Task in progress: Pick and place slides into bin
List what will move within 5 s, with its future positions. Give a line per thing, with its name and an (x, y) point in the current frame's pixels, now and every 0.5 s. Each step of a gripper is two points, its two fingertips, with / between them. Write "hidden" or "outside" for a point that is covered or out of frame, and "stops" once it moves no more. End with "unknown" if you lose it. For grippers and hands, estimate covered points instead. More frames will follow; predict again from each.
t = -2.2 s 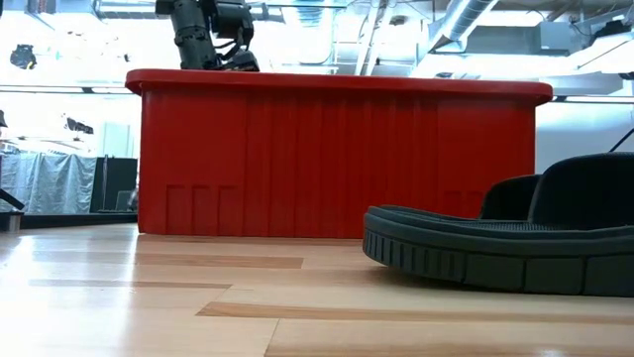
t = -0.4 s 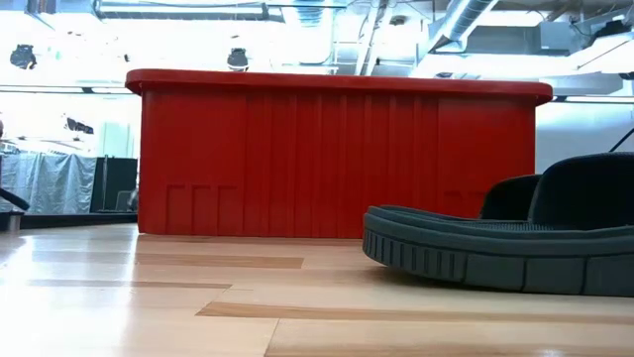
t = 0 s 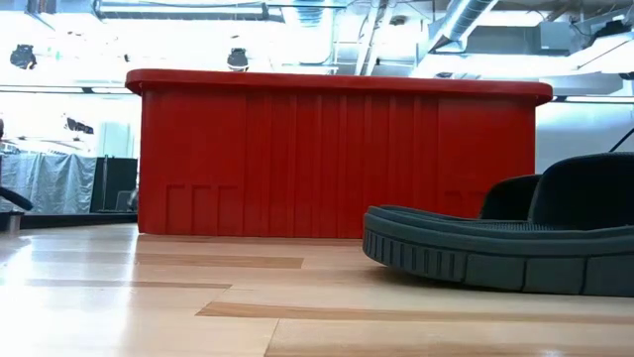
robot's left gripper: outside outside outside outside (68, 9)/outside (39, 39)/outside (45, 66)/outside (48, 88)/outside (42, 131)/outside stops

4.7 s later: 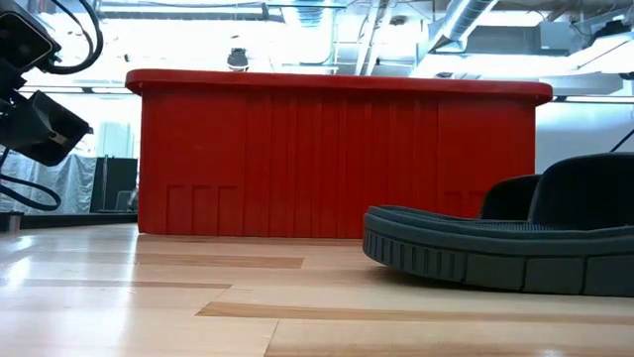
robot's right gripper: outside outside outside (628, 57)/(606, 79) (632, 77)/(618, 100) (529, 72)/(522, 98) (449, 70)/(442, 94) (433, 131)/(406, 131) (399, 178)/(373, 166) (394, 180)/(365, 170) (382, 181)/(356, 171)

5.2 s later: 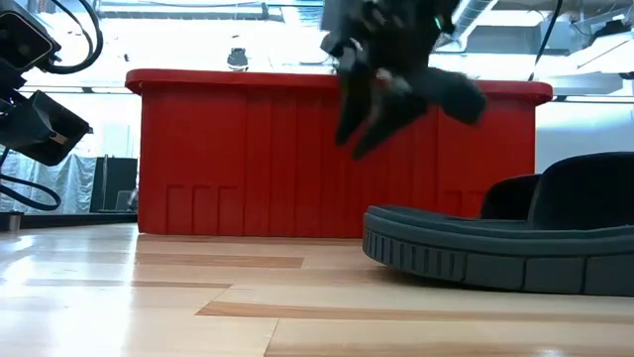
black slide sandal: (477, 216) (477, 216) (477, 216) (477, 216) (477, 216) (477, 216) (477, 216) (476, 214) (476, 214) (474, 203) (454, 158)
robot's right gripper: (353, 151)/(339, 141) (331, 70)/(348, 90) (377, 133)/(409, 147) (303, 191)/(347, 206) (329, 136)/(366, 146) (361, 151)/(402, 157) (361, 212)/(401, 218) (384, 253)/(417, 257) (402, 262)/(403, 262) (380, 192)/(380, 192) (366, 86)/(366, 86)

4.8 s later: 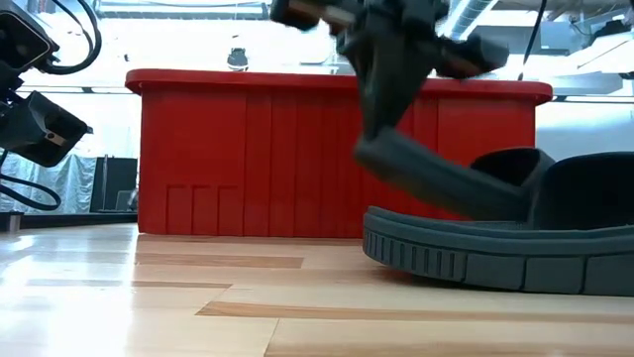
black slide sandal: (468, 185) (433, 118) (388, 45) (364, 24) (356, 39) hidden hidden hidden hidden hidden hidden
red plastic bin: (339, 156) (339, 156) (339, 156) (339, 156) (339, 156) (339, 156) (339, 156) (339, 156) (348, 156) (354, 156) (356, 156)
robot's right gripper: (375, 133)/(375, 133) (349, 16)/(349, 16) outside outside outside (338, 3)/(338, 3) (351, 101)/(351, 101) (371, 126)/(371, 126) (371, 147)/(371, 147) (362, 163)/(363, 163) (355, 162)/(368, 164)

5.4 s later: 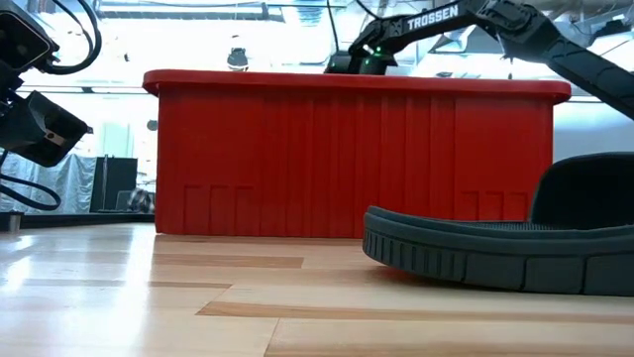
robot's right gripper: (341, 151)/(357, 156) (335, 45)/(344, 59) outside outside outside outside/(495, 25) (317, 134)/(383, 164) (334, 157)/(380, 174) (350, 162)/(395, 179) (376, 238)/(423, 252) (367, 247)/(415, 263)

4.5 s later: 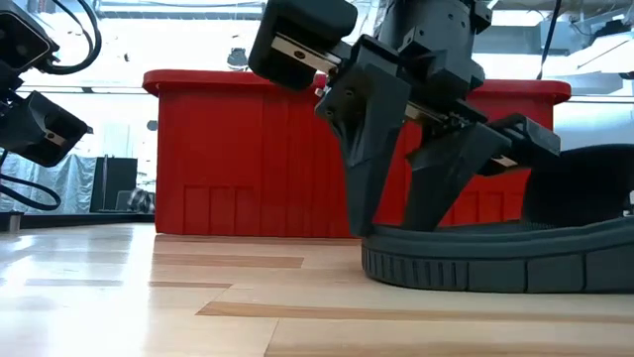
black slide sandal: (533, 237) (532, 235) (531, 234) (531, 236) (531, 235) (531, 235) (519, 207) (471, 130) (355, 58) (305, 13) (341, 7)
robot's right gripper: (376, 238)/(423, 252) (367, 247)/(415, 263) (351, 241)/(399, 260) (325, 229)/(411, 264) (377, 284)/(427, 297) (398, 291)/(399, 292) (354, 191)/(354, 191) outside outside outside outside

